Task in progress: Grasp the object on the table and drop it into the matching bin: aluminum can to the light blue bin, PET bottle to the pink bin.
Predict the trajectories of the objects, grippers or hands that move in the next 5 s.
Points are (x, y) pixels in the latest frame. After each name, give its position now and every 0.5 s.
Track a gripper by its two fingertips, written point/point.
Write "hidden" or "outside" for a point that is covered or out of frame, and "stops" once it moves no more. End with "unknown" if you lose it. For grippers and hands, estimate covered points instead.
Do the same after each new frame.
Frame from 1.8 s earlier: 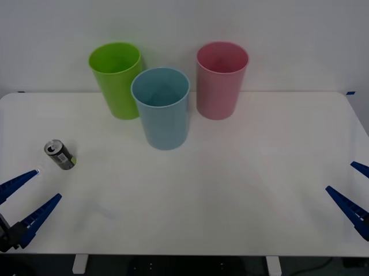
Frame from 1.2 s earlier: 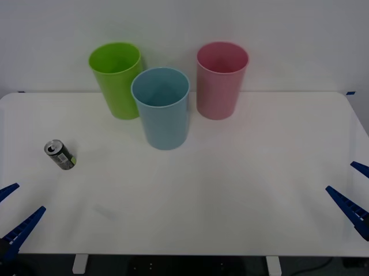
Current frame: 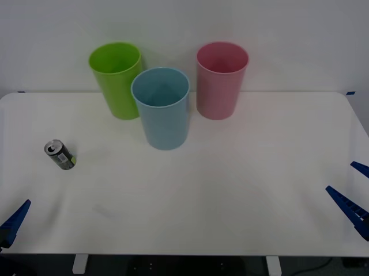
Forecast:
robot's left gripper: (28, 203)/outside (33, 202)/outside (46, 190)/(12, 191) (60, 179)/(28, 179) (67, 170)/(37, 170) (75, 163)/(45, 163) (81, 153)/(53, 154) (84, 149)/(55, 150) (81, 149)/(58, 150) (72, 149)/(70, 149) (71, 148)/(69, 148)

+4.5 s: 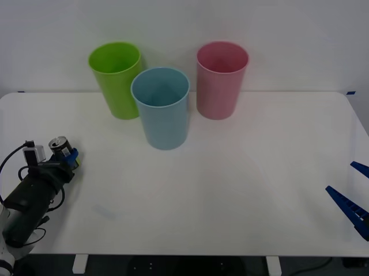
black aluminum can: (65, 153) (63, 151) (62, 142) (61, 132) (62, 116) (67, 96) (86, 73) (116, 57) (138, 49) (146, 48) (148, 47)
robot's left gripper: (72, 149)/(70, 149) (71, 148)/(69, 148) (69, 139)/(67, 139) (69, 129)/(67, 128) (73, 112)/(70, 112) (78, 89)/(76, 89) (98, 64)/(95, 63) (127, 52)/(125, 51) (149, 45)/(147, 44) (155, 43)/(153, 42) (157, 44)/(154, 43)

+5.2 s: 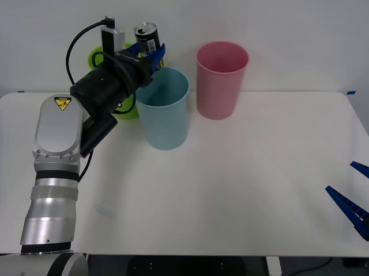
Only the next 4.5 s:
black aluminum can: (149, 47) (172, 109) hidden hidden hidden hidden hidden hidden hidden hidden
robot's left gripper: (161, 45)/(151, 42) (175, 48)/(143, 38) (173, 49)/(141, 40) (160, 56)/(129, 46) (128, 70)/(98, 60) (83, 97)/(52, 84) (40, 126)/(7, 112) (11, 154)/outside (3, 179)/outside (1, 190)/outside

